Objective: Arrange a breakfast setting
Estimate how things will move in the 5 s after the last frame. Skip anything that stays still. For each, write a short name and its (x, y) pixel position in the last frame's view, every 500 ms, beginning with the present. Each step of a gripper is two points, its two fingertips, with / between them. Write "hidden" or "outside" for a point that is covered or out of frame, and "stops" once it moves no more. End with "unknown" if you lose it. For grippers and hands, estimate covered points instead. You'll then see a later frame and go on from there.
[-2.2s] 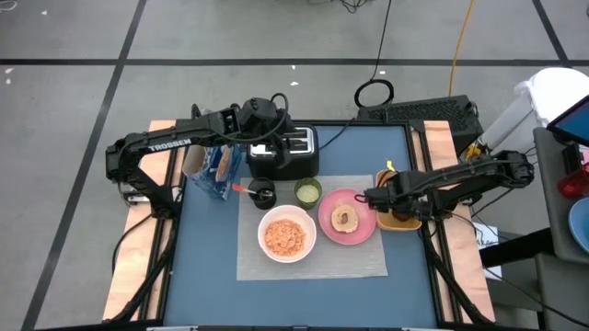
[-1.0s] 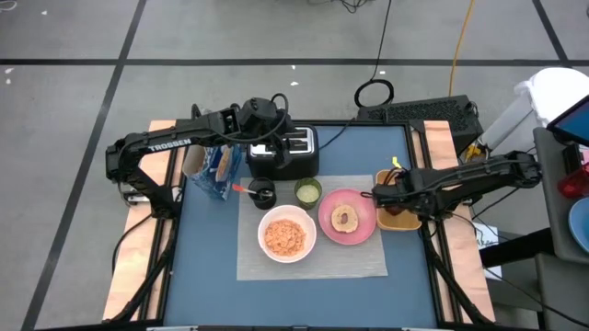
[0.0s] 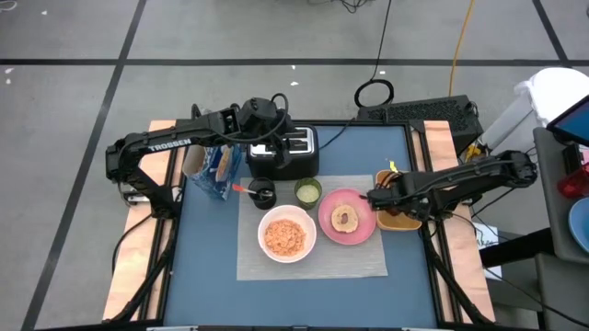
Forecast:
robot's right gripper: (390, 202)/(406, 210) (386, 205)/(401, 213) (386, 206)/(401, 212) (382, 204)/(396, 209) (370, 194)/(378, 196) (369, 187)/(371, 176) (369, 189)/(371, 171) (374, 203)/(373, 178) (400, 205)/(402, 181) (399, 211)/(397, 188) (397, 209)/(396, 186)

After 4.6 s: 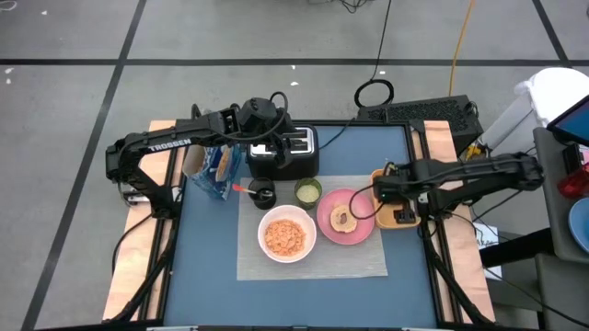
dark red apple: (393, 196) (393, 196) (393, 196) (393, 196) (393, 196) (393, 196) (393, 193) (390, 187) (348, 157) (354, 105) (358, 97)
robot's left gripper: (297, 131)/(300, 141) (297, 131)/(300, 141) (297, 131)/(300, 141) (297, 131)/(300, 141) (297, 131)/(300, 141) (297, 131)/(300, 141) (297, 131)/(300, 141) (297, 131)/(300, 141) (308, 125)/(311, 136) (323, 116)/(325, 130) (322, 102)/(326, 116)
robot's right gripper: (398, 211)/(395, 188) (395, 208)/(393, 186) (395, 207)/(395, 185) (396, 209)/(395, 187) (396, 206)/(395, 184) (397, 205)/(396, 188) (394, 200)/(394, 188) (396, 194)/(398, 180) (347, 163)/(352, 152) (356, 106)/(358, 103) (362, 97)/(361, 96)

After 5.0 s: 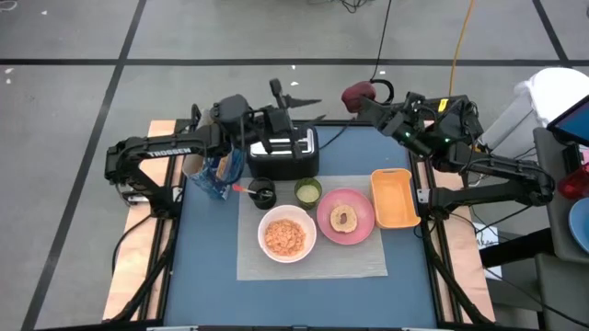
dark red apple: (358, 97) (351, 98) (330, 99) (326, 99) (325, 99) (325, 99) (325, 99) (323, 96) (323, 96) (325, 97) (329, 98)
robot's left gripper: (322, 102)/(326, 116) (320, 93)/(328, 122) (319, 91)/(329, 125) (319, 93)/(329, 126) (312, 84)/(325, 114) (314, 87)/(325, 113) (315, 91)/(323, 109) (314, 90)/(323, 108) (314, 89)/(323, 108) (316, 92)/(325, 110) (316, 87)/(324, 105)
robot's right gripper: (362, 97)/(361, 96) (355, 97)/(352, 99) (337, 98)/(331, 100) (333, 97)/(325, 101) (333, 97)/(325, 100) (332, 98)/(324, 101) (332, 98)/(324, 101) (331, 100)/(324, 100) (334, 122)/(332, 111) (366, 137)/(370, 120) (374, 145)/(378, 127)

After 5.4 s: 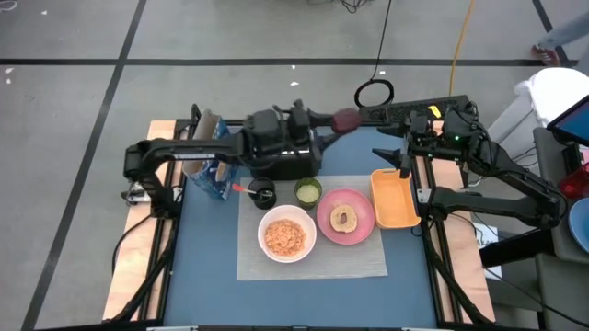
dark red apple: (346, 120) (368, 139) (361, 154) (347, 161) (340, 167) (337, 168) (340, 167) (340, 167) (341, 167) (345, 167) (349, 177)
robot's left gripper: (338, 118)/(344, 133) (368, 139)/(372, 154) (355, 151)/(360, 164) (342, 157)/(348, 168) (332, 163)/(336, 175) (333, 163)/(336, 175) (337, 159)/(341, 172) (337, 160)/(340, 173) (338, 162)/(342, 174) (342, 161)/(346, 173) (348, 170)/(350, 184)
robot's right gripper: (373, 150)/(378, 132) (382, 150)/(386, 130) (399, 151)/(406, 131) (380, 162)/(387, 143) (359, 181)/(361, 165) (349, 185)/(349, 169) (343, 189)/(344, 173) (347, 189)/(347, 173) (357, 177)/(361, 160) stops

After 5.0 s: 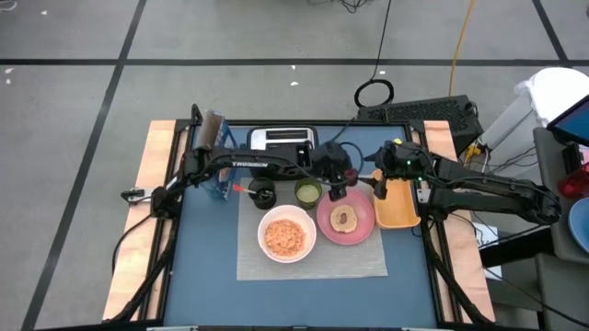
robot's right gripper: (357, 178)/(362, 160) (359, 178)/(364, 160) (364, 174)/(371, 157) (367, 165)/(376, 148) stops

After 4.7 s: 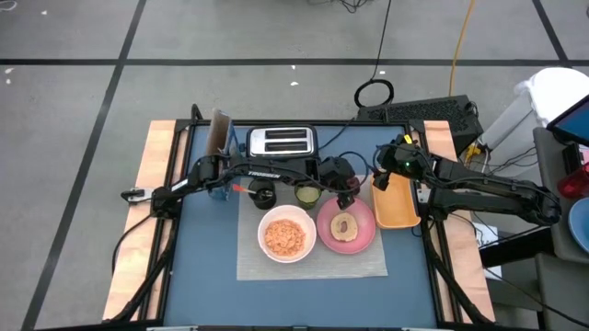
robot's left gripper: (348, 179)/(353, 190) (347, 178)/(354, 192) (347, 176)/(354, 192) (347, 172)/(356, 187) (353, 165)/(361, 181) (359, 157)/(367, 173) (344, 146)/(350, 166) (291, 144)/(297, 164) (244, 161)/(255, 177) (228, 176)/(241, 191) (228, 177)/(242, 191)

